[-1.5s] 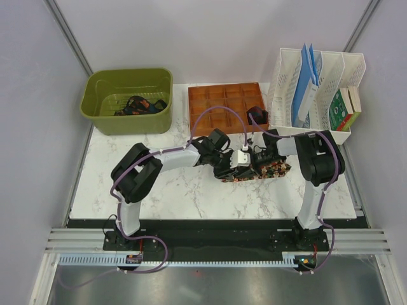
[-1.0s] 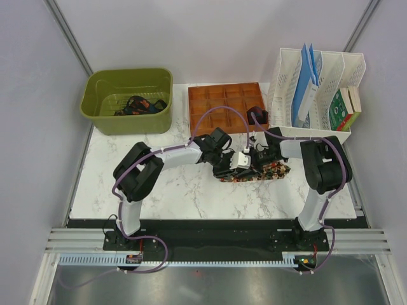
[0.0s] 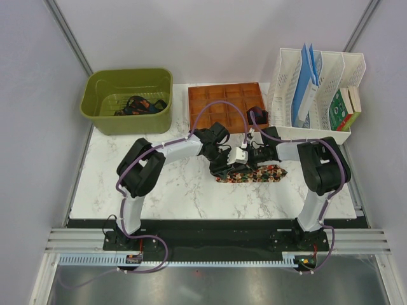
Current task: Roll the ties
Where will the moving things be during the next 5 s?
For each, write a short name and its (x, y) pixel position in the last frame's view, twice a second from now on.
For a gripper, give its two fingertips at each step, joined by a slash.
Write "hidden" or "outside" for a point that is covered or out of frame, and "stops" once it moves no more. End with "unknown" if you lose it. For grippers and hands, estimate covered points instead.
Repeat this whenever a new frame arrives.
robot's left gripper: (226, 173)/(226, 179) (220, 165)/(221, 181) (215, 145)/(220, 164) (217, 160)/(220, 177) (225, 168)/(225, 183) (225, 169)/(226, 176) (225, 168)/(226, 176) (225, 168)/(226, 176) (223, 162)/(225, 178) (223, 158)/(225, 176) (229, 159)/(229, 177)
robot's right gripper: (230, 170)/(231, 172) (230, 172)/(230, 172) (232, 173)/(232, 173) (232, 172)/(232, 172) (232, 172)/(232, 172) (231, 168)/(235, 170) (233, 165)/(238, 169) (231, 169)/(231, 169) (236, 169)/(236, 169) (238, 171)/(238, 171) (238, 172)/(238, 172)

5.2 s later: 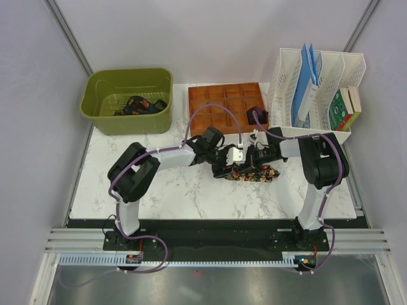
robot's left gripper: (232, 163)/(231, 177) (235, 167)/(234, 176) (236, 168)/(235, 177) (237, 170)/(237, 178) (238, 170)/(237, 178) (237, 168)/(237, 178) (223, 163)/(224, 179) (231, 163)/(231, 178) (241, 167)/(240, 177) stops
robot's right gripper: (236, 173)/(236, 173) (235, 174)/(235, 174) (236, 173)/(238, 174) (242, 170)/(246, 173) (240, 168)/(244, 172) (241, 172)/(241, 172) (244, 176)/(244, 176) (243, 176)/(243, 176) (242, 176)/(242, 176) (241, 176)/(243, 177) (245, 173)/(249, 176)

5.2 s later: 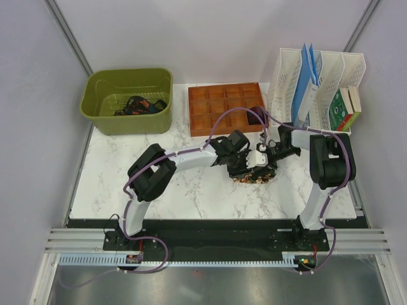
floral patterned tie: (253, 175) (254, 175) (254, 175) (255, 175) (250, 177) (246, 178) (244, 179) (238, 182) stops
robot's left gripper: (242, 169)/(243, 178) (243, 169)/(244, 178) (244, 169)/(244, 178) (244, 169)/(244, 178) (241, 169)/(242, 182) (237, 168)/(238, 186) (236, 171)/(237, 184) (224, 168)/(226, 186) (227, 172)/(228, 185) (239, 173)/(241, 184) (240, 173)/(242, 184)
robot's right gripper: (248, 172)/(253, 175) (251, 168)/(256, 171) (249, 165)/(253, 169) (251, 172)/(251, 172) (250, 175)/(250, 175) (251, 176)/(251, 176) (247, 178)/(247, 178) (239, 181)/(239, 181) stops

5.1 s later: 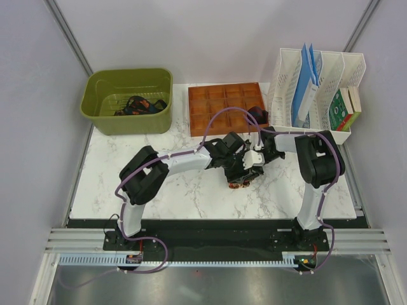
robot's right gripper: (238, 180)/(239, 180) (244, 173)/(249, 175) (242, 172)/(247, 176) (241, 173)/(245, 177) (242, 177)/(243, 177) (243, 177)/(243, 177) (245, 180)/(245, 180) (247, 179)/(247, 179) (243, 171)/(250, 177) (239, 170)/(246, 179) (238, 173)/(241, 177)

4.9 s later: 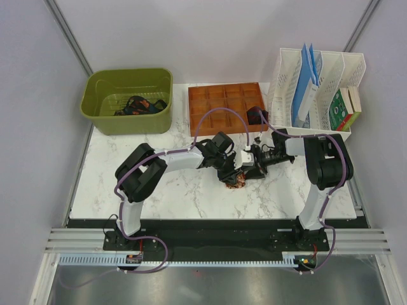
floral patterned tie: (236, 180) (236, 179) (235, 170) (237, 137) (241, 108) (239, 118) stops
robot's left gripper: (235, 178)/(235, 183) (233, 177)/(234, 184) (222, 160)/(228, 177) (208, 155)/(216, 171) (202, 157)/(211, 173) (197, 162)/(206, 178) (195, 164)/(205, 179) (194, 164)/(204, 180) (192, 165)/(203, 180) (181, 144)/(195, 156) (168, 148)/(184, 156)
robot's right gripper: (238, 172)/(243, 179) (239, 174)/(239, 174) (239, 169)/(239, 169) (242, 131)/(242, 131) (242, 103)/(242, 103) (242, 114)/(242, 114) (240, 116)/(240, 116) (236, 114)/(239, 114) (230, 107)/(246, 109) (243, 90)/(262, 89) (265, 136)/(285, 134)

